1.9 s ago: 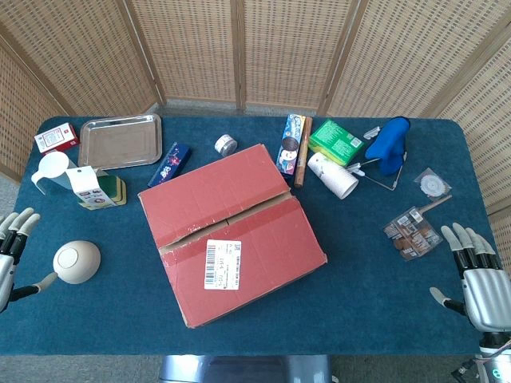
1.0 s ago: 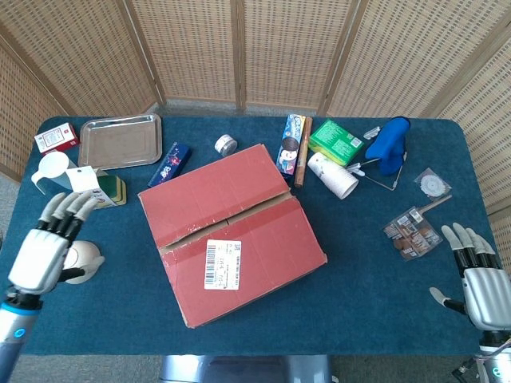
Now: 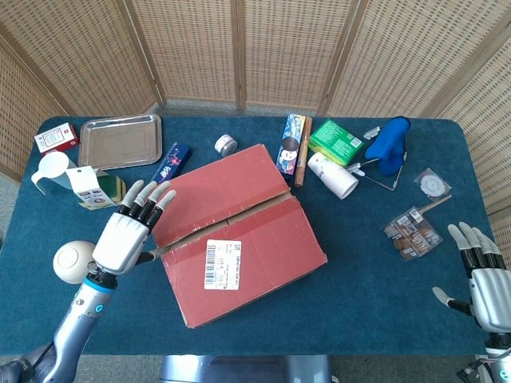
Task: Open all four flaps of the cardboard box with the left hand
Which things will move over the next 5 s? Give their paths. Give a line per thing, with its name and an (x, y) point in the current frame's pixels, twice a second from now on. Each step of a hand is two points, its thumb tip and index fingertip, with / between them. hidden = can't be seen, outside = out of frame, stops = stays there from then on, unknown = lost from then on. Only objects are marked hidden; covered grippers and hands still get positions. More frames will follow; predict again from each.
red cardboard box: (231, 234) (231, 234) (228, 227) (223, 213) stops
left robot hand: (168, 248)/(175, 192) (168, 234)/(168, 176) (148, 197)/(143, 133) (135, 158)/(133, 94) (136, 149)/(138, 88) (146, 168)/(152, 109) (147, 197)/(154, 159) (161, 214)/(165, 188) (179, 235)/(182, 219) (181, 242)/(182, 226) (179, 246)/(183, 228)
right robot hand: (434, 288)/(450, 226) (434, 289)/(450, 226) (433, 289)/(448, 226) (429, 291)/(444, 227) (425, 294)/(440, 229) (422, 295)/(435, 229) (417, 298)/(427, 231) stops

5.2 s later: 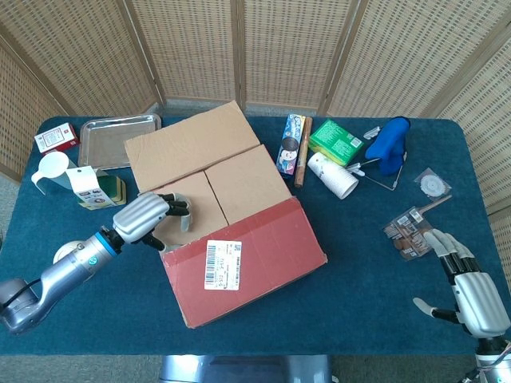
red cardboard box: (223, 212) (223, 212) (223, 213) (228, 220) (233, 235) stops
left robot hand: (180, 248)/(184, 231) (179, 257)/(187, 237) (195, 273)/(201, 252) (222, 306)/(232, 284) (237, 322)/(248, 300) (235, 310)/(248, 287) (209, 267)/(240, 218) (214, 239)/(242, 188) (225, 228)/(251, 177) (233, 219)/(263, 165) (248, 205)/(280, 148)

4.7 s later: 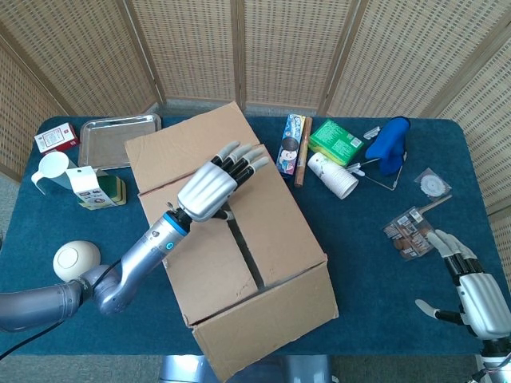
red cardboard box: (232, 239) (232, 239) (236, 237) (243, 234) (247, 233) (249, 232) (246, 235) stops
left robot hand: (236, 215)/(268, 160) (258, 197)/(290, 139) (280, 178)/(309, 118) (294, 165)/(321, 103) (281, 173)/(312, 114) (260, 191)/(288, 141) (232, 212)/(250, 178) (222, 225)/(228, 207) (238, 227)/(229, 212) (254, 229)/(234, 214) (255, 232)/(234, 218)
right robot hand: (416, 301)/(428, 234) (420, 299)/(434, 231) (426, 297)/(442, 229) (430, 295)/(449, 228) (428, 296)/(446, 228) (427, 297)/(444, 229) (423, 298)/(439, 230) (420, 298)/(435, 231) stops

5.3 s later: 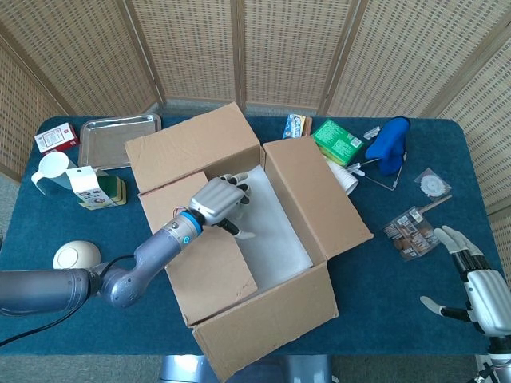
red cardboard box: (245, 235) (245, 235) (244, 235) (243, 237) (243, 237) (243, 237) (243, 237) (240, 237) (233, 239) (226, 242) (227, 243)
left robot hand: (255, 235)/(236, 219) (247, 241)/(228, 220) (241, 243)/(221, 219) (237, 243)/(215, 217) (233, 243)/(209, 220) (220, 244)/(196, 225) (195, 246)/(169, 232) (171, 253)/(143, 240) (148, 260)/(118, 248) (130, 280)/(99, 267) (126, 277)/(110, 258)
right robot hand: (421, 298)/(435, 230) (421, 298)/(434, 230) (419, 299)/(434, 231) (416, 301)/(428, 233) (412, 302)/(421, 235) (407, 305)/(413, 238) (402, 308)/(406, 242) (400, 311)/(402, 244) stops

